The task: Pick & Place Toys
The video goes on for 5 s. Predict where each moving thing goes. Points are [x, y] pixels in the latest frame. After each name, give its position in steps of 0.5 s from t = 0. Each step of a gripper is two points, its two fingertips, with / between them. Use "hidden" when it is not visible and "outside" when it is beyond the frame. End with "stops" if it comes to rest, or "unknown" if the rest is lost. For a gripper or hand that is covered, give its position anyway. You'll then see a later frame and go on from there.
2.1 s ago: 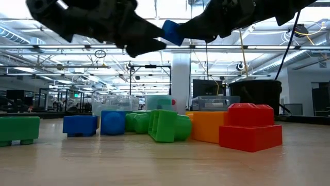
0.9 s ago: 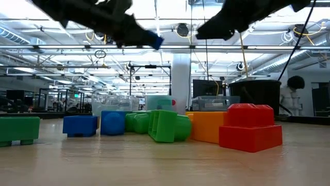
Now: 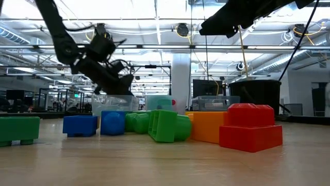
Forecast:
red two-stud block: [251, 128] [251, 128] [251, 128] [251, 128] [249, 128] [228, 126] [192, 121] [197, 121] [225, 121] stops
orange block: [207, 127] [207, 127] [207, 127] [207, 127] [207, 127] [194, 126] [169, 124] [167, 124] stops
bright green two-stud block: [169, 126] [169, 126] [169, 126] [169, 126] [169, 126] [161, 126] [145, 125] stops
robot's left gripper: [129, 98]/[132, 97] [127, 100]/[138, 97] [117, 74]/[129, 68] [113, 66]/[119, 55] [112, 70]/[119, 58] stops
robot's right gripper: [202, 26]/[200, 31] [203, 30]/[200, 35] [201, 26]/[199, 32] outside [262, 30]/[228, 50] [240, 124]/[225, 123] [190, 99]/[187, 98] [195, 114]/[191, 111] [214, 70]/[212, 74] [231, 103]/[228, 105] [226, 132]/[225, 128]

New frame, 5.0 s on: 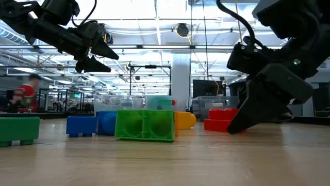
red two-stud block: [225, 121] [217, 115] [207, 84] [188, 50] [188, 46] [182, 49] [154, 61] [129, 76] [117, 98] [124, 105] [125, 107]
robot's left gripper: [112, 70]/[119, 58] [112, 70]/[119, 58] [115, 76]/[124, 62] [149, 57]/[143, 36] [184, 51]/[180, 32] [186, 54]/[186, 45] [170, 46]/[172, 42] [124, 79]/[128, 77] [115, 97]/[120, 96] [112, 98]/[123, 95] [123, 65]/[131, 56]
robot's right gripper: [226, 132]/[225, 128] [226, 131]/[226, 129] [213, 84]/[212, 86] [192, 55]/[192, 59] [194, 50]/[193, 54] [194, 50]/[193, 55] [206, 53]/[203, 58] [208, 45]/[206, 51] [206, 41]/[204, 48] stops

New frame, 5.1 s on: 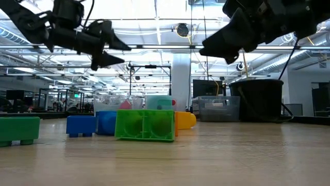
light blue block: hidden hidden [201, 119] [196, 114] [188, 106] hidden hidden hidden hidden hidden hidden
yellow block: [184, 120] [184, 120] [190, 121] stops
robot's left gripper: [125, 61]/[131, 49] [126, 62]/[133, 50] [125, 69]/[132, 58] stops
robot's right gripper: [202, 43]/[199, 50] [165, 91]/[168, 94] [193, 108]/[194, 106] [197, 97]/[201, 98] [188, 122]/[194, 121] [181, 113]/[188, 113] [187, 116]/[197, 113] [188, 98]/[199, 101] [174, 111]/[187, 114] [188, 116]/[191, 112] [201, 101]/[202, 99]

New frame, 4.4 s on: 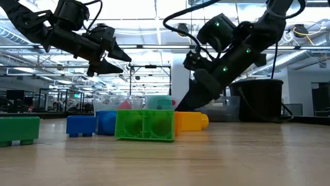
light blue block: hidden hidden [212, 120] [210, 112] [198, 76] [196, 53] [195, 52] [193, 51] [180, 53] [150, 63] [121, 85]
robot's left gripper: [124, 70]/[132, 60] [124, 71]/[132, 60] [124, 71]/[132, 60] [124, 71]/[132, 59] [140, 67]/[144, 49] [181, 66]/[188, 49] [189, 55]/[196, 37] [189, 53]/[197, 35] [186, 52]/[189, 45] [141, 64]/[145, 59] [115, 86]/[120, 84]
robot's right gripper: [183, 118]/[187, 116] [198, 99]/[201, 98] [204, 125]/[205, 119] [207, 123]/[206, 120] [192, 78]/[192, 67] [193, 64]/[195, 51] [191, 63]/[193, 51] [186, 56]/[189, 45] [185, 56]/[190, 46] [194, 48]/[203, 36] [190, 49]/[198, 38]

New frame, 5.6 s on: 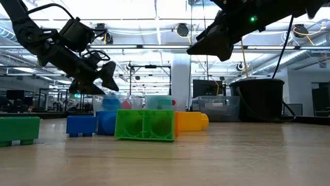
yellow block: [192, 121] [192, 121] [192, 121] [192, 121] [192, 121] [190, 103] [188, 81] [188, 63] [188, 60] [183, 60] [158, 68]
robot's left gripper: [107, 94]/[119, 90] [113, 68]/[122, 57] [91, 58]/[95, 47] [89, 59]/[92, 45] [88, 59]/[93, 45] [88, 67]/[95, 50] [103, 77]/[108, 58] [132, 65]/[133, 42] [176, 68]/[181, 43] [191, 67]/[196, 49] [180, 59]/[182, 51]
robot's right gripper: [189, 50]/[197, 39] [194, 48]/[203, 37] [187, 27]/[186, 35] [190, 91]/[189, 91] [191, 127]/[185, 120] [188, 110]/[184, 108] [186, 77]/[186, 73] [186, 61]/[187, 56] [187, 59]/[188, 53] [186, 58]/[187, 52] [184, 54]/[186, 50]

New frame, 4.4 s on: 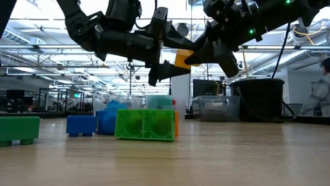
yellow block: [188, 59] [163, 67] [138, 75] [126, 83] [130, 104] [132, 109] stops
orange block: [166, 124] [166, 124] [166, 124] [166, 124] [166, 124] [166, 124] [166, 124] [166, 124] [166, 124] [168, 124] [188, 121]
robot's left gripper: [190, 70]/[196, 47] [187, 61]/[189, 52] [136, 65]/[140, 62] [127, 89]/[133, 86] [129, 94]/[139, 90] [124, 70]/[131, 60] [97, 37]/[91, 23] [86, 32]/[80, 11] stops
robot's right gripper: [187, 58]/[187, 52] [184, 56]/[186, 51] [186, 46]/[188, 42] [185, 47]/[187, 43] [186, 48]/[188, 45] [184, 47]/[187, 46] [183, 36]/[184, 38] [182, 37]/[183, 39] [181, 40]/[182, 42] [169, 81]/[163, 88] [195, 110]/[189, 107]

